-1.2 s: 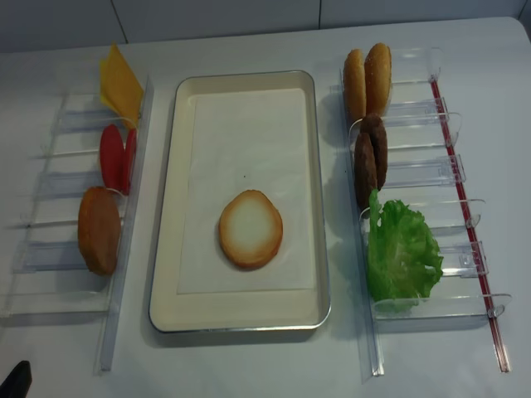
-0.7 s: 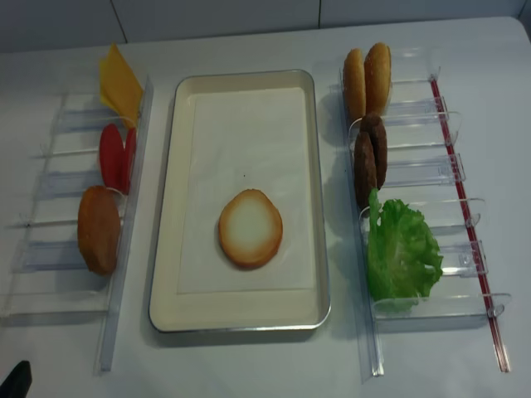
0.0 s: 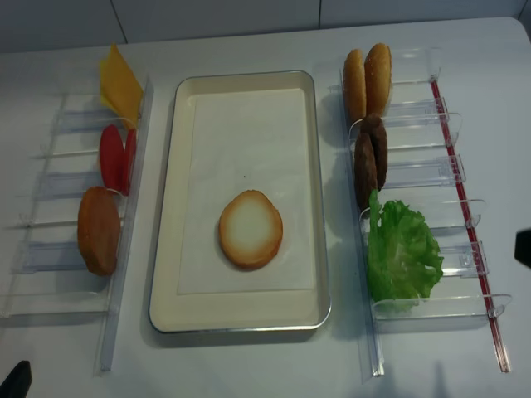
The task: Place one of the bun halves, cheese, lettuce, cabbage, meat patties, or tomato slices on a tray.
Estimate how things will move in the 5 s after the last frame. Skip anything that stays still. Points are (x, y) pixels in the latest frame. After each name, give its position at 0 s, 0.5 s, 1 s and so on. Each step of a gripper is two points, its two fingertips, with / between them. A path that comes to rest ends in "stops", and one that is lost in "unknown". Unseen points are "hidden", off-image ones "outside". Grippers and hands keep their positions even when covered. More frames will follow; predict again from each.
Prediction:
round green lettuce leaf: (379, 247) (379, 247) (379, 247) (379, 247) (357, 240) (270, 209) (262, 214) (253, 219) (247, 223) (249, 225) (251, 225)
right gripper: outside (490, 230)/(527, 226) (421, 231)/(459, 226) (356, 233)/(392, 228) (348, 228)/(356, 226) (271, 193)/(278, 191) (267, 199)/(273, 197) (263, 204)/(269, 202) (260, 210)/(268, 207) (261, 207)/(282, 201) (265, 180)/(312, 161)

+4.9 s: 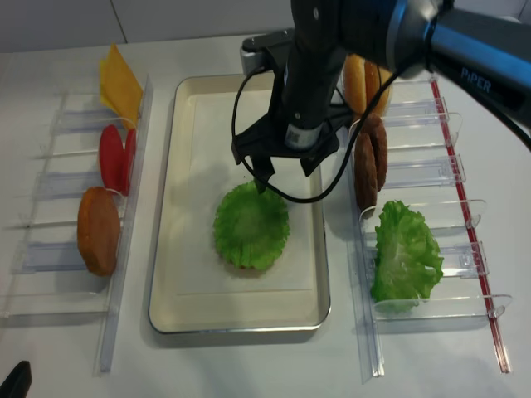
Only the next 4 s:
right gripper: (261, 192)/(308, 175) (280, 141)/(328, 121) (357, 125)/(399, 122) (467, 230)/(505, 236) outside outside outside outside outside

